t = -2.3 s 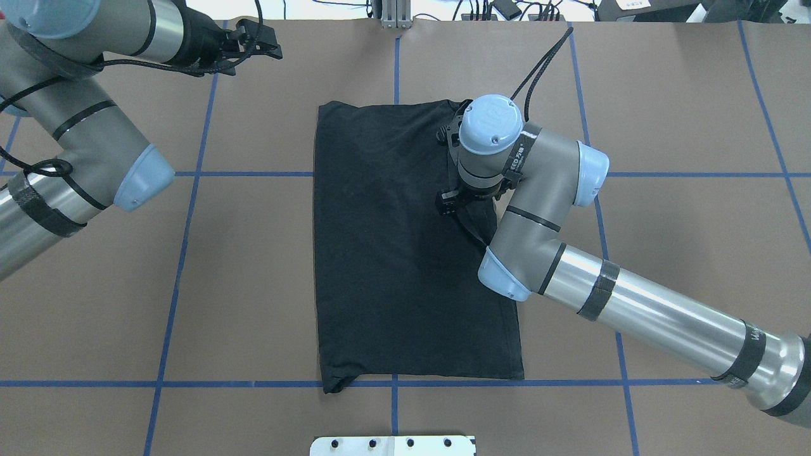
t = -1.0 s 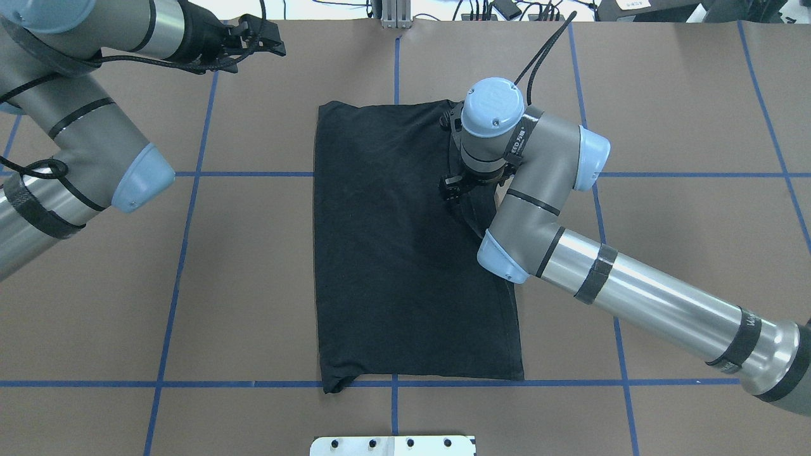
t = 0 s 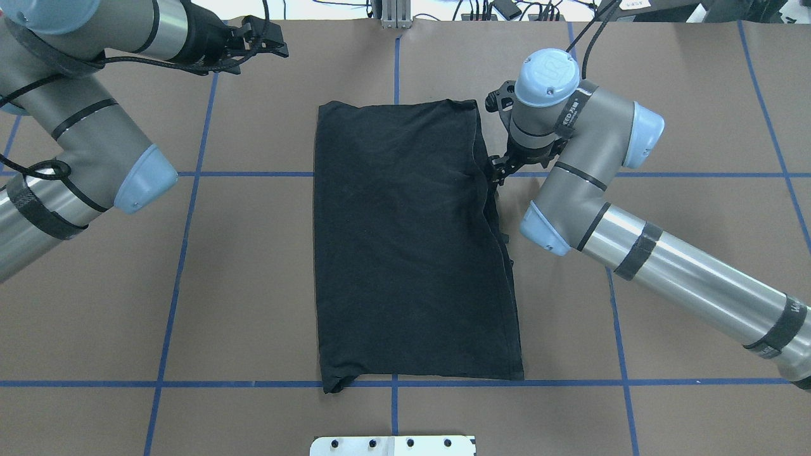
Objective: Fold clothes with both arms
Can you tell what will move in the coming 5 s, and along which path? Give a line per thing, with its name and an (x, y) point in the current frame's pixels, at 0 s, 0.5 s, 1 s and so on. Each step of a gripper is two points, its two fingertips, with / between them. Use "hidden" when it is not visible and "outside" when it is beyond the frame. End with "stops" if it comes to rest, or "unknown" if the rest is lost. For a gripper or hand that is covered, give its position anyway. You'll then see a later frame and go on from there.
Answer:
robot's right gripper: (501, 181)/(541, 165) (515, 165)/(556, 149) (480, 145)/(522, 129) (467, 153)/(508, 137) (467, 162)/(507, 146) (468, 168)/(507, 152) (473, 169)/(511, 152) (484, 165)/(523, 149) (479, 156)/(519, 142) (470, 175)/(514, 165) (469, 212)/(513, 201)

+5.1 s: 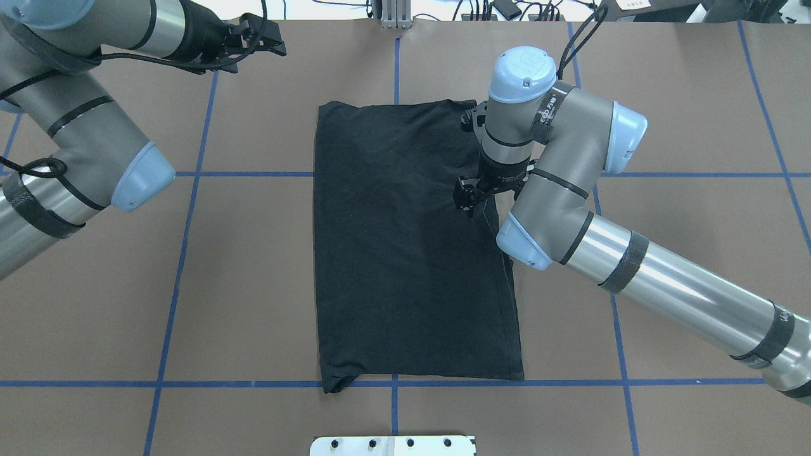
robot's left gripper: (238, 67)/(283, 52) (239, 67)/(283, 52) (239, 67)/(284, 52) (239, 67)/(284, 52) (230, 98)/(274, 84) (230, 182)/(272, 166) (265, 272)/(302, 251) (286, 348)/(324, 327) (303, 376)/(341, 357) (325, 380)/(360, 364) (328, 373)/(362, 357)
robot's right gripper: (471, 214)/(515, 204) (486, 224)/(529, 214) (489, 227)/(532, 217) (490, 218)/(533, 210) (481, 209)/(528, 205) (493, 223)/(544, 224) (499, 226)/(546, 227) (510, 230)/(553, 236) stops

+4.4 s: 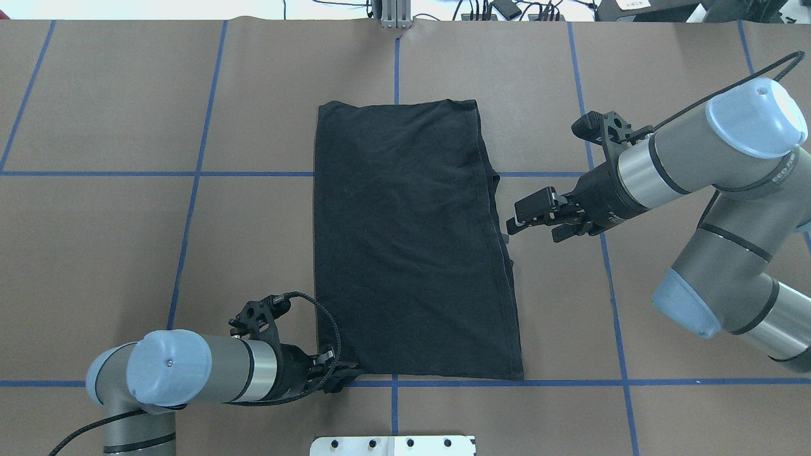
robot's left gripper: (320, 381)/(356, 364) (328, 375)/(363, 358) (317, 371)/(352, 355) (315, 377)/(350, 361) (322, 377)/(351, 364) (344, 371)/(347, 369) (345, 366)/(347, 365) (342, 361)/(343, 360) stops
robot's right gripper: (509, 230)/(551, 236) (509, 229)/(551, 236) (509, 229)/(550, 236) (509, 229)/(551, 236) (510, 229)/(552, 236) (511, 229)/(553, 236) (506, 239)/(548, 249) (482, 272)/(526, 287) (475, 314)/(520, 330) (480, 338)/(526, 353) (466, 343)/(514, 358)

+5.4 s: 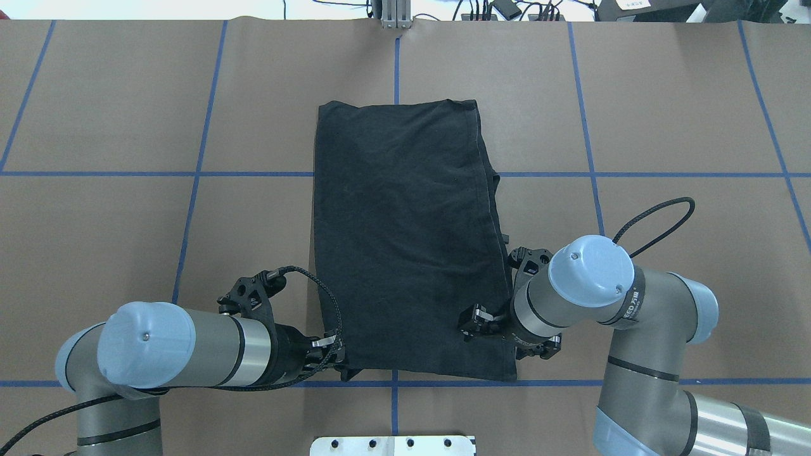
black garment: (409, 242) (409, 242) (409, 242) (409, 242) (409, 242) (409, 242) (409, 242) (409, 242) (408, 241) (406, 242) (401, 258)
robot's left gripper: (342, 360)/(344, 359) (343, 360)/(344, 359) (343, 360)/(345, 359) (343, 360)/(345, 359) (344, 360)/(345, 360) (344, 360)/(346, 360) (345, 360)/(346, 360) (344, 361)/(346, 360) (344, 361)/(346, 360) (343, 360)/(345, 360) (318, 376)/(320, 375)
robot's right gripper: (468, 338)/(515, 354) (469, 341)/(516, 356) (468, 350)/(515, 365) (470, 350)/(517, 364) (471, 352)/(518, 366) (472, 352)/(519, 366) (475, 353)/(516, 366) (480, 355)/(507, 363) (490, 355)/(495, 356) (486, 351)/(488, 352) (484, 374)/(486, 374)

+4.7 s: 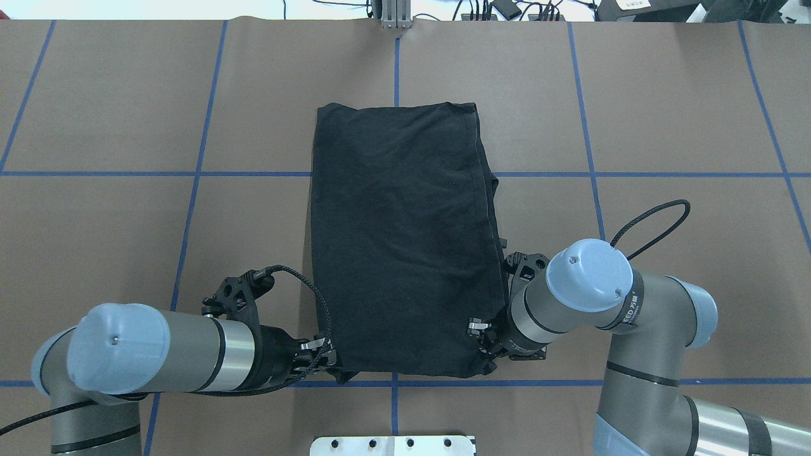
black garment: (405, 243) (398, 267) (397, 279) (398, 262) (399, 236) (400, 212) (398, 204) (399, 200) (398, 193) stops
robot's left gripper: (336, 363)/(337, 362) (315, 383)/(316, 382) (312, 399)/(313, 398) (314, 363)/(315, 362) (330, 258)/(332, 257) (313, 172)/(315, 171) (320, 142)/(321, 141) (316, 141)/(318, 140) (311, 132)/(313, 131) (322, 122)/(325, 120) (285, 103)/(314, 76)
robot's right gripper: (485, 355)/(487, 356) (484, 386)/(486, 386) (486, 402)/(488, 403) (493, 350)/(496, 350) (486, 278)/(488, 279) (479, 200)/(480, 201) (464, 154)/(466, 155) (467, 134)/(469, 135) (471, 130)/(473, 131) (467, 126)/(473, 129) (458, 104)/(490, 123)

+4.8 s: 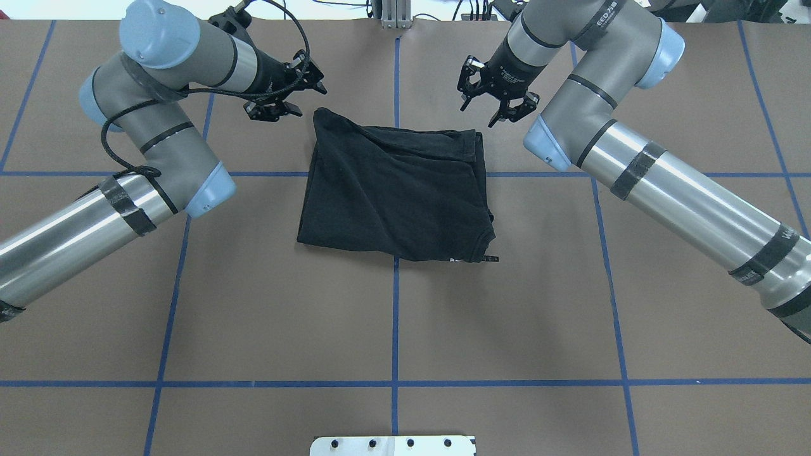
robot's left gripper: (301, 111)/(322, 92) (268, 96)/(301, 65) (248, 104)/(282, 76) (189, 107)/(228, 89) (64, 91)/(109, 87) outside outside outside outside outside outside
robot's right gripper: (464, 111)/(486, 124) (433, 116)/(475, 137) (422, 138)/(465, 144) (480, 108)/(526, 108) (583, 113)/(631, 105) (677, 106)/(727, 103) (739, 121)/(790, 123) outside outside outside outside

